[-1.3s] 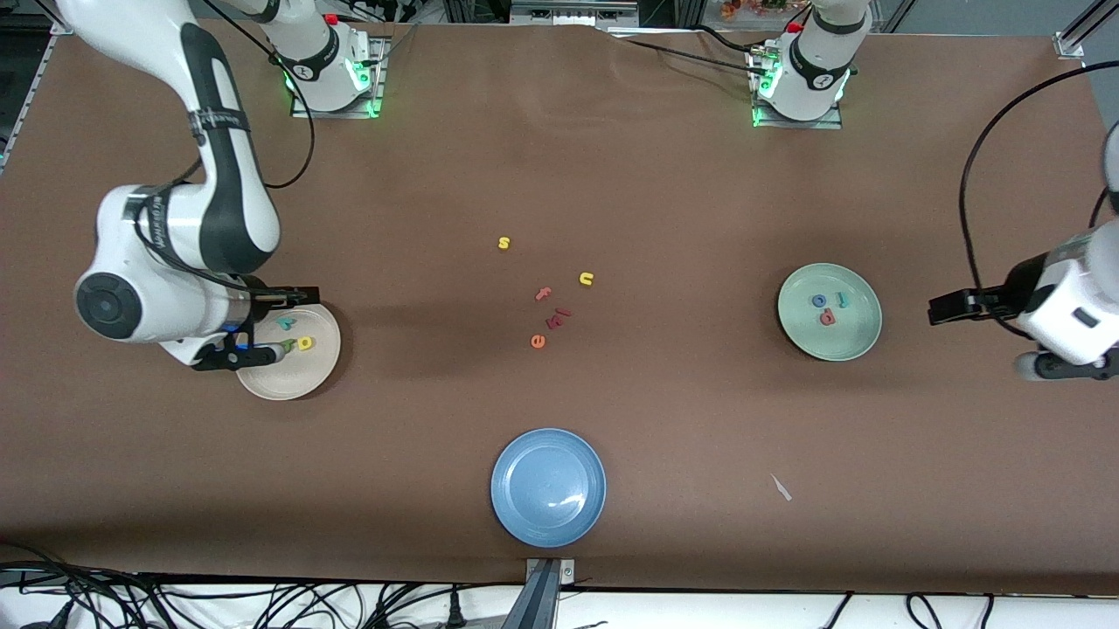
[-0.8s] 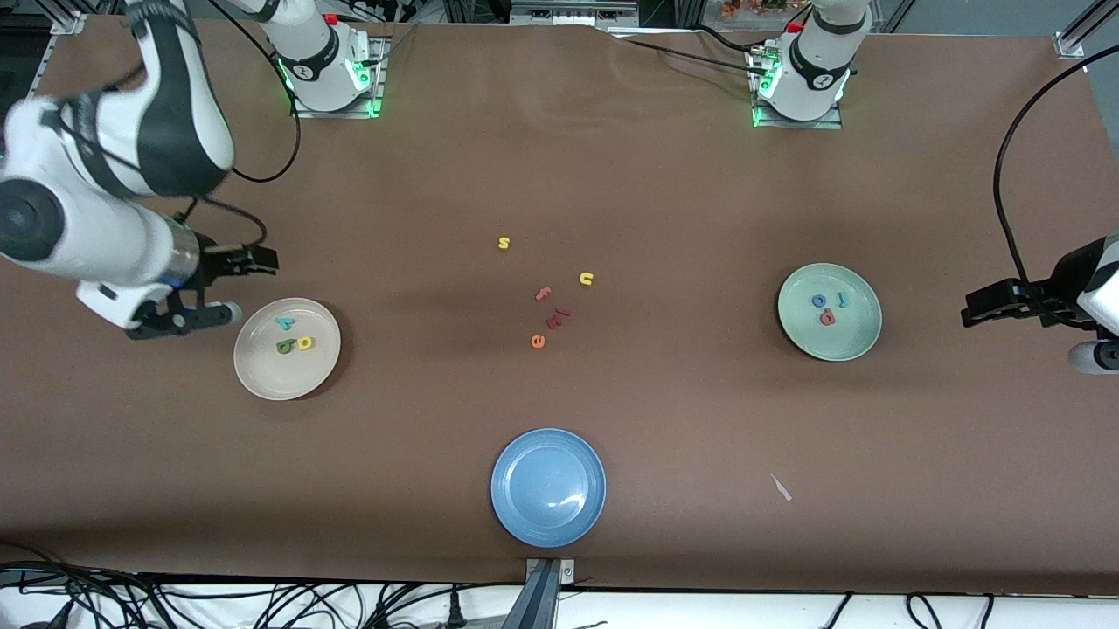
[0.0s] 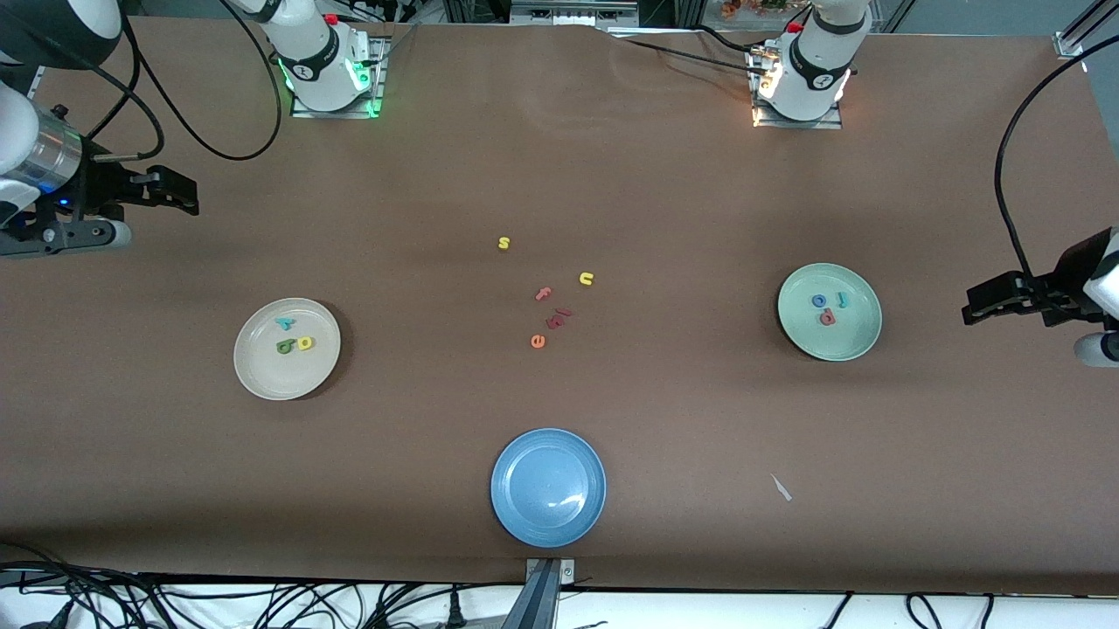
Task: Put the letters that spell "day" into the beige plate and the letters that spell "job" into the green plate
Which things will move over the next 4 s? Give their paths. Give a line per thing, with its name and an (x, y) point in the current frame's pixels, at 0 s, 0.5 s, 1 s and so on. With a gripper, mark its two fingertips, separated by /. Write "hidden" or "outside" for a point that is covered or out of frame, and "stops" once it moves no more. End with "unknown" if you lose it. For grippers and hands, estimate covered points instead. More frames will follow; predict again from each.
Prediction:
robot's left gripper: (968, 315)/(1042, 317) (942, 297)/(1020, 302) (918, 279)/(998, 283) (914, 277)/(992, 280) (894, 291)/(964, 294) (893, 290)/(963, 294) (898, 291)/(968, 294) (922, 276)/(990, 274) (951, 258)/(1026, 257)

